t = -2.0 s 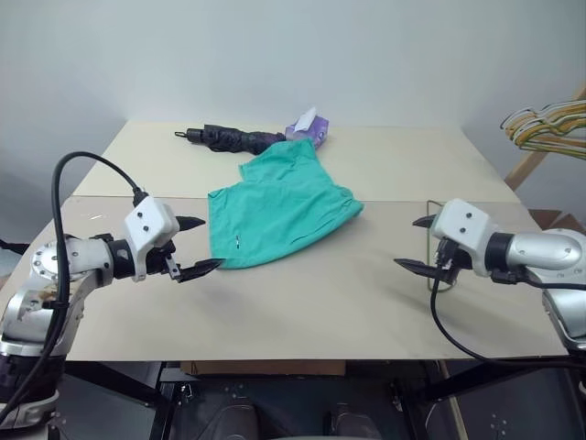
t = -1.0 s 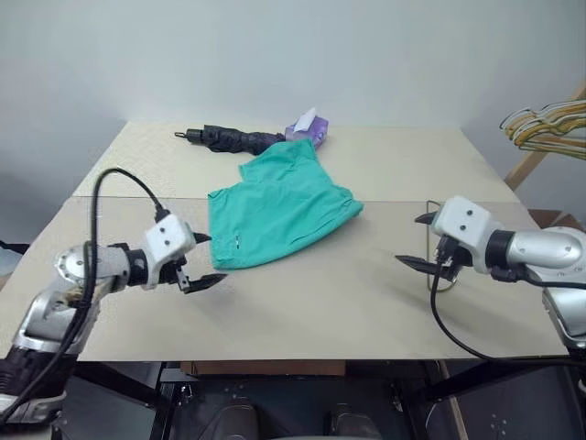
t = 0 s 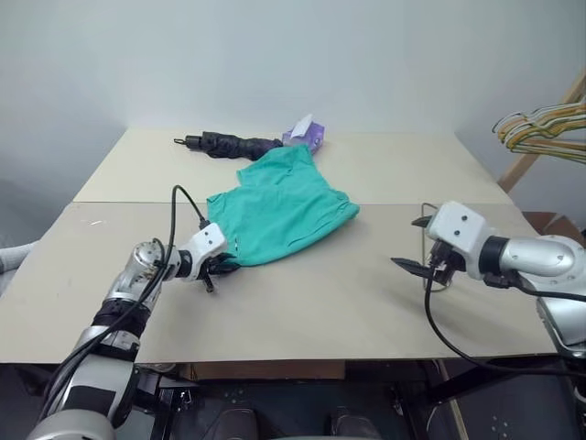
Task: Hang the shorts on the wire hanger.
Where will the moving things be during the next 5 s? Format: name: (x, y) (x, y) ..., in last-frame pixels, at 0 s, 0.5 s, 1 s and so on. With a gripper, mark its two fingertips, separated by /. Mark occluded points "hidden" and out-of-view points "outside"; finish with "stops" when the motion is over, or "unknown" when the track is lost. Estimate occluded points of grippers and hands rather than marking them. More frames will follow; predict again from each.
teal shorts: (277, 208) (266, 211) (262, 208) (261, 210) (263, 215) (262, 257) (263, 258) (265, 245) (267, 233) (267, 253) (266, 268)
green wire hanger: (446, 247) (433, 242) (429, 241) (431, 241) (435, 242) (437, 244) (435, 244) (430, 242) (426, 240) (433, 242) (435, 243)
left gripper: (236, 257)/(241, 266) (217, 266)/(220, 269) (211, 261)/(214, 265) (210, 267)/(212, 270) (199, 277)/(201, 280) (180, 320)/(182, 324) (178, 319)/(179, 324) (181, 307)/(182, 311) (183, 295)/(185, 299) (187, 333)/(188, 338) (190, 317)/(179, 365)
right gripper: (411, 224)/(390, 258) (375, 206)/(360, 241) (339, 192)/(333, 227) (327, 210)/(326, 219) (339, 226)/(339, 230) (336, 297)/(336, 303) (336, 299)/(337, 305) (335, 283)/(336, 288) (335, 267)/(336, 270) (350, 284)/(352, 287) (355, 277)/(367, 314)

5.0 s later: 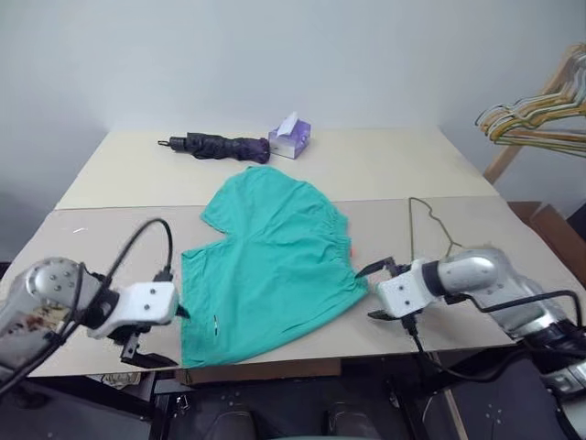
teal shorts: (266, 268) (266, 268) (252, 271) (250, 273) (253, 272) (253, 272) stops
green wire hanger: (435, 243) (435, 243) (418, 236) (412, 236) (397, 217) (341, 157) (316, 167) (291, 177) (255, 167) (231, 138) (238, 140)
left gripper: (190, 317)/(179, 365) (235, 242)/(241, 287) (256, 237)/(260, 284) (260, 235)/(265, 283) (262, 225)/(273, 263) (269, 195)/(288, 198) (266, 188)/(280, 191) (264, 181)/(271, 184) (245, 165)/(248, 168) (198, 137)/(201, 140) (208, 139)/(211, 143)
right gripper: (355, 277)/(367, 314) (407, 210)/(385, 232) (401, 236)/(385, 252) (386, 248)/(382, 254) (381, 244)/(379, 248) (355, 209)/(352, 214) (340, 212)/(330, 227) (325, 216)/(307, 239) (331, 212)/(308, 247) (320, 253)/(320, 277) (293, 249)/(290, 271)

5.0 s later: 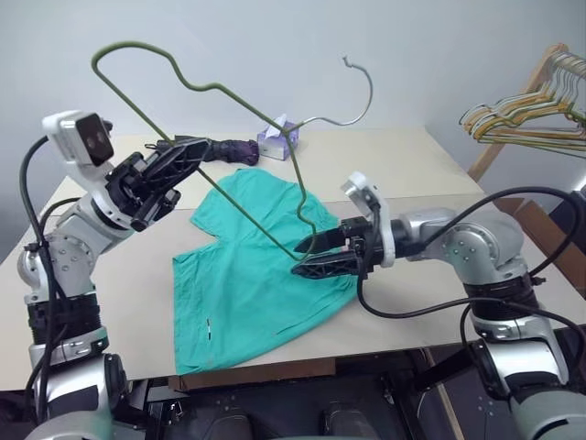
green wire hanger: (238, 140) (258, 118) (285, 92) (347, 140) (400, 251) (399, 266) (382, 256) (391, 252) (395, 254) (385, 257) (378, 248)
left gripper: (208, 139)/(211, 143) (220, 164)/(225, 173) (237, 197)/(245, 213) (230, 235)/(244, 258) (229, 242)/(242, 272) (232, 246)/(246, 276) (229, 250)/(244, 279) (228, 254)/(243, 283) (230, 257)/(245, 286) stops
right gripper: (293, 249)/(290, 271) (297, 235)/(294, 251) (301, 218)/(300, 226) (347, 232)/(348, 236) (412, 311)/(412, 314) (413, 323)/(413, 327) (400, 315)/(401, 319) (408, 309)/(409, 313) (412, 311)/(413, 314) (406, 315)/(407, 318) (401, 306)/(402, 309)

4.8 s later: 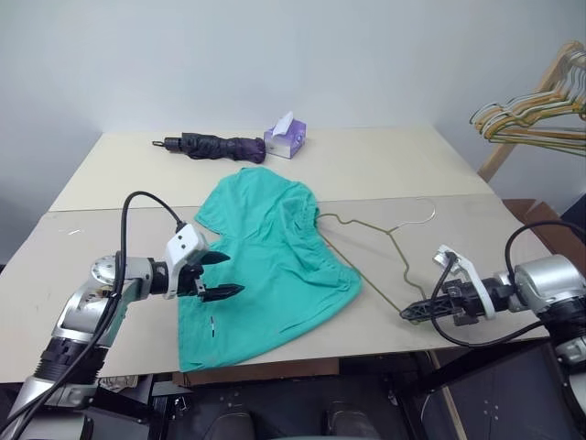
teal shorts: (259, 268) (260, 268) (261, 269) (262, 269) (261, 269) (265, 260) (254, 257) (240, 272) (232, 284) stops
green wire hanger: (376, 254) (380, 239) (373, 241) (356, 240) (345, 234) (336, 207) (315, 192) (283, 202) (265, 215) (258, 222) (254, 219)
left gripper: (231, 258)/(245, 287) (231, 260)/(246, 289) (232, 263)/(247, 292) (236, 265)/(251, 295) (238, 266)/(253, 296) (237, 265)/(253, 295) (221, 228)/(237, 260) (203, 170)/(211, 210) (206, 169)/(205, 209) (211, 199)/(211, 228) (203, 205)/(209, 222)
right gripper: (399, 313)/(400, 316) (403, 296)/(404, 299) (401, 293)/(403, 297) (387, 289)/(389, 293) (375, 280)/(376, 283) (357, 266)/(358, 269) (345, 251)/(346, 254) (328, 252)/(329, 255) (320, 258)/(321, 262) (318, 262)/(319, 266) (314, 248)/(313, 256)

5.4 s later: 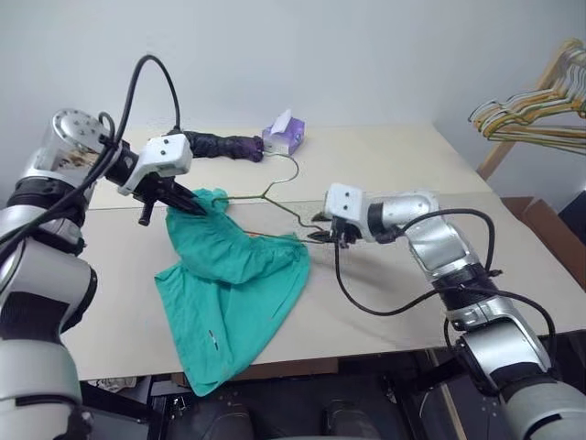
teal shorts: (231, 285) (226, 274) (226, 267) (229, 262) (233, 257) (252, 251) (258, 251) (259, 251) (260, 248) stops
green wire hanger: (254, 209) (254, 175) (254, 160) (252, 159) (251, 157) (248, 166) (241, 171) (237, 172) (233, 173) (228, 172) (225, 174)
left gripper: (201, 203)/(207, 214) (201, 179)/(205, 185) (200, 168)/(203, 173) (197, 167)/(200, 172) (195, 166)/(198, 170) (192, 179)/(194, 183) (184, 186)/(187, 190) (180, 188)/(183, 192) (177, 190)/(179, 194) (171, 189)/(172, 193) (167, 184)/(169, 188)
right gripper: (311, 219)/(307, 236) (344, 214)/(330, 239) (346, 218)/(332, 240) (325, 221)/(318, 234) (305, 225)/(305, 228) (330, 205)/(330, 209) (336, 196)/(336, 199) (338, 193)/(338, 197) (336, 188)/(336, 192) (331, 183)/(331, 186) (327, 186)/(327, 190)

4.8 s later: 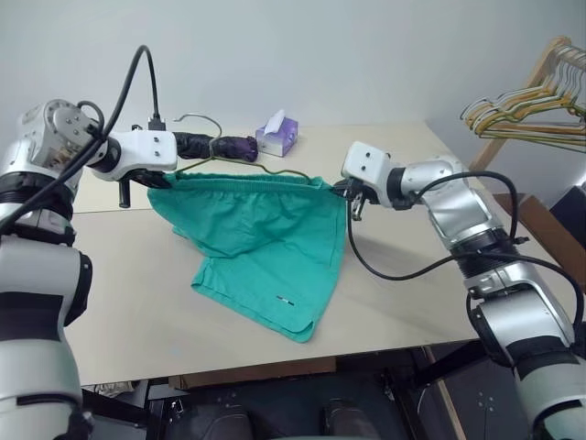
teal shorts: (261, 245) (260, 243) (258, 241) (261, 230) (259, 235) (256, 241) (256, 244) (256, 245) (258, 246) (259, 246) (263, 242)
green wire hanger: (227, 173) (220, 177) (214, 178) (212, 168) (212, 178) (213, 185) (215, 184) (217, 184) (223, 184) (227, 185) (239, 176)
left gripper: (169, 183)/(171, 187) (162, 185)/(164, 189) (156, 189)/(158, 192) (161, 188)/(163, 192) (154, 189)/(155, 193) (163, 192)/(165, 197) (163, 190)/(165, 194) (168, 190)/(170, 194) (176, 191)/(177, 194) (179, 184)/(183, 194) (188, 145)/(199, 178)
right gripper: (330, 188)/(330, 192) (323, 182)/(323, 185) (313, 179)/(313, 183) (307, 152)/(307, 155) (308, 169)/(308, 174) (268, 166)/(269, 171) (279, 180)/(280, 185) (284, 166)/(284, 200) (287, 174)/(281, 204) (291, 189)/(284, 201) (297, 194)/(295, 199)

